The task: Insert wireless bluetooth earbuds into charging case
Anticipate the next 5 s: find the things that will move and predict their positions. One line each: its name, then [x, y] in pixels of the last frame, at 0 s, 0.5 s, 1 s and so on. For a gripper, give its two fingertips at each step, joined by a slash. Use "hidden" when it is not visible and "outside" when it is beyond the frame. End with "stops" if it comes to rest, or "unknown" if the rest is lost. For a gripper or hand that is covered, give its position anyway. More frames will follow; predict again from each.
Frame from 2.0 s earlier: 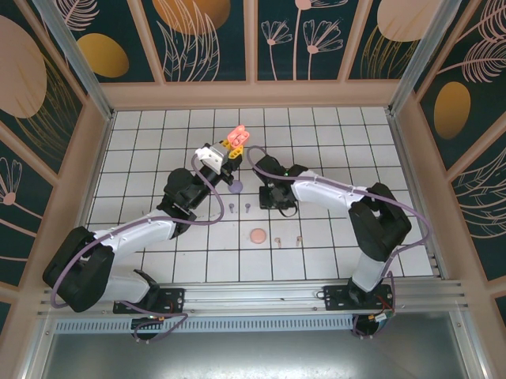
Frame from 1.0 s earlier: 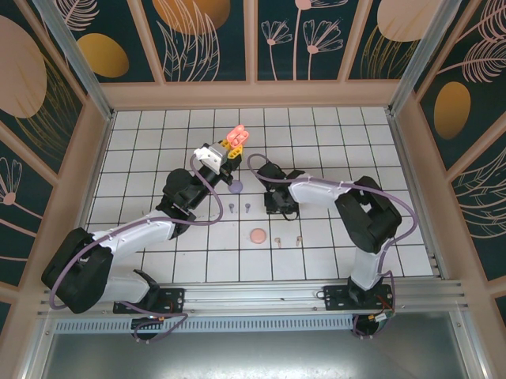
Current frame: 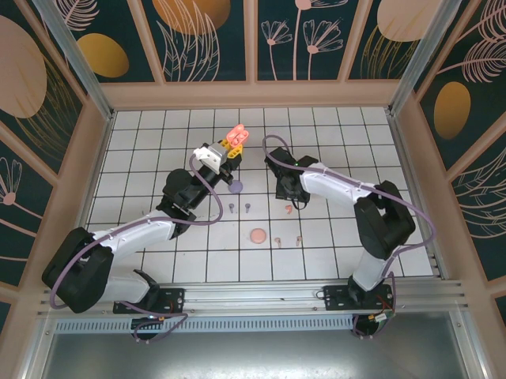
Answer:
coral rectangular charging case: [237, 135] [237, 135] [237, 135] [237, 135] [238, 135] [238, 135] [241, 137] [245, 140] [247, 141] stops
robot's left gripper: [235, 140]/[240, 144] [235, 140]/[240, 143] [235, 140]/[240, 143] [235, 140]/[240, 143] [236, 140]/[241, 144] [236, 140]/[241, 144] [237, 140]/[242, 144] [244, 144]/[248, 149] [247, 145]/[251, 149] stops
robot's right gripper: [285, 193]/[299, 194] [284, 202]/[296, 202] [283, 205]/[293, 205] [283, 204]/[291, 205] [284, 204]/[290, 205] [284, 186]/[291, 187] [280, 133]/[288, 134] [267, 116]/[275, 114] [254, 123]/[261, 119] [252, 125]/[259, 121] [252, 130]/[259, 127]

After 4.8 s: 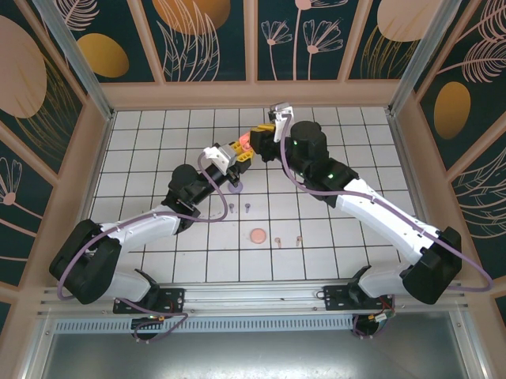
coral rectangular charging case: [249, 141] [250, 141] [251, 142] [252, 141] [252, 141] [253, 141] [254, 140] [254, 138] [255, 138] [257, 143] [263, 152]
robot's left gripper: [248, 144]/[252, 148] [249, 144]/[253, 149] [250, 146]/[254, 150] [251, 146]/[255, 150] [250, 146]/[255, 150] [251, 145]/[255, 150] [252, 144]/[256, 148] [252, 142]/[257, 146] [252, 142]/[257, 146] [254, 146]/[258, 150] [259, 153]/[262, 158]
robot's right gripper: [251, 129]/[259, 126] [252, 130]/[259, 127] [254, 134]/[261, 131] [255, 138]/[261, 134] [254, 139]/[263, 134] [255, 141]/[266, 134] [256, 143]/[268, 135] [256, 148]/[273, 137] [276, 135]/[296, 128] [274, 111]/[276, 110] [256, 126]/[256, 126]

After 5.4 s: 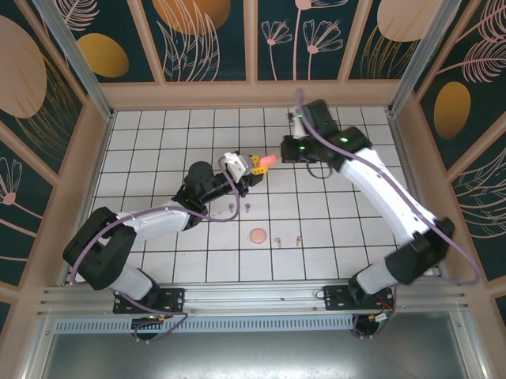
coral rectangular charging case: [268, 160] [281, 154] [290, 170] [289, 174] stops
round pink charging case: [258, 235] [258, 235] [258, 235] [258, 235] [258, 235] [258, 235] [258, 235] [258, 235] [262, 213] [270, 175] [270, 158]
robot's left gripper: [264, 160]/[267, 165] [279, 155]/[283, 157] [289, 169]/[292, 170] [281, 173]/[290, 175] [249, 140]/[263, 143] [212, 148]/[237, 151] [184, 155]/[209, 150] [184, 154]/[209, 148] [186, 154]/[211, 149] [212, 153]/[233, 155] [252, 165]/[263, 170]
robot's right gripper: [283, 149]/[283, 149] [311, 174]/[317, 176] [303, 173]/[315, 178] [296, 174]/[312, 180] [284, 187]/[302, 190] [256, 220]/[274, 217] [248, 233]/[266, 229] [249, 235]/[265, 231] [251, 230]/[262, 228] [273, 166]/[284, 169] [267, 149]/[277, 155]

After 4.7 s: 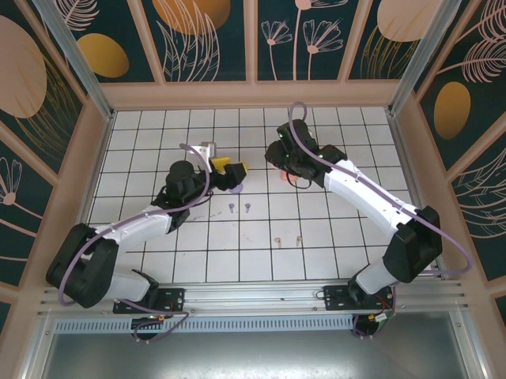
round pink charging case: [274, 160] [267, 157] [263, 160] [263, 160] [263, 160] [263, 160] [268, 161] [276, 163] [279, 169] stops
robot's left gripper: [230, 158]/[246, 162] [255, 166]/[264, 170] [257, 163]/[262, 165] [260, 160]/[264, 162] [261, 159]/[265, 161] [261, 159]/[263, 160] [262, 159]/[264, 160] [274, 164]/[275, 165] [279, 172]/[280, 174] stops
robot's right gripper: [271, 153]/[282, 157] [263, 147]/[273, 154] [259, 149]/[268, 156] [259, 149]/[268, 156] [258, 149]/[267, 156] [258, 149]/[267, 156] [275, 133]/[287, 146] [297, 157]/[311, 161] [285, 169]/[298, 166] [283, 170]/[294, 168] [299, 164]/[309, 164]

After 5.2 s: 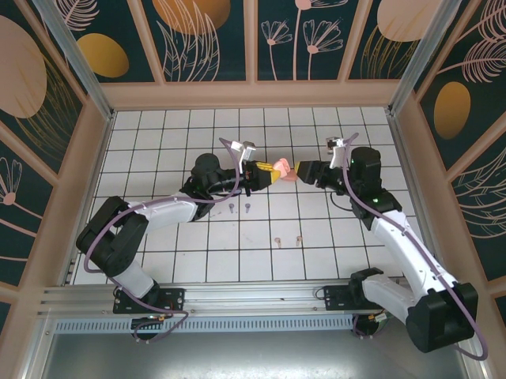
round pink charging case: [281, 167] [281, 167] [281, 168] [282, 169] [282, 170] [284, 165] [280, 167] [274, 169] [269, 168] stops
robot's left gripper: [279, 169]/[280, 171] [278, 169]/[279, 171] [279, 170]/[280, 172] [279, 173]/[280, 175] [280, 172]/[281, 175] [268, 161]/[275, 171] [263, 153]/[268, 165] [263, 167]/[266, 177] [264, 169]/[266, 178] [265, 171]/[266, 177] [267, 170]/[268, 173]
robot's right gripper: [296, 164]/[306, 163] [287, 170]/[295, 168] [287, 168]/[294, 166] [286, 169]/[290, 167] [287, 169]/[287, 169] [294, 162]/[294, 162] [284, 164]/[284, 164] [281, 166]/[281, 166] [273, 165]/[273, 165] [272, 166]/[272, 165] [272, 163]/[278, 159]

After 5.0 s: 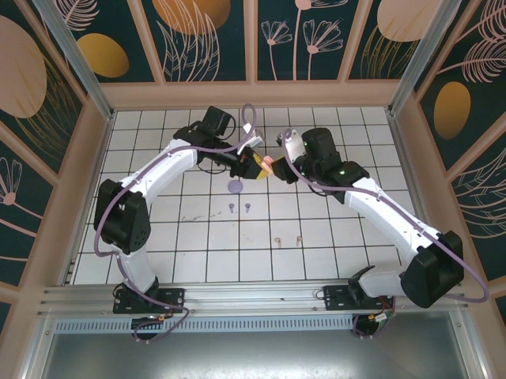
round pink charging case: [267, 165] [253, 153] [228, 141] [222, 141] [220, 141] [220, 142] [222, 143] [229, 148] [240, 155] stops
robot's left gripper: [267, 170]/[268, 173] [254, 156]/[256, 159] [228, 142]/[232, 145] [223, 143]/[227, 146] [222, 143]/[226, 146] [223, 144]/[227, 146] [224, 145]/[228, 148] [233, 151]/[237, 155] [241, 155]/[245, 160] stops
robot's right gripper: [272, 163]/[277, 159] [280, 166]/[296, 159] [270, 219]/[287, 216] [273, 239]/[286, 236] [273, 240]/[283, 238] [273, 239]/[279, 238] [271, 221]/[276, 220] [265, 143]/[270, 142] [257, 134]/[261, 132] [244, 142]/[249, 140] [238, 148]/[242, 146]

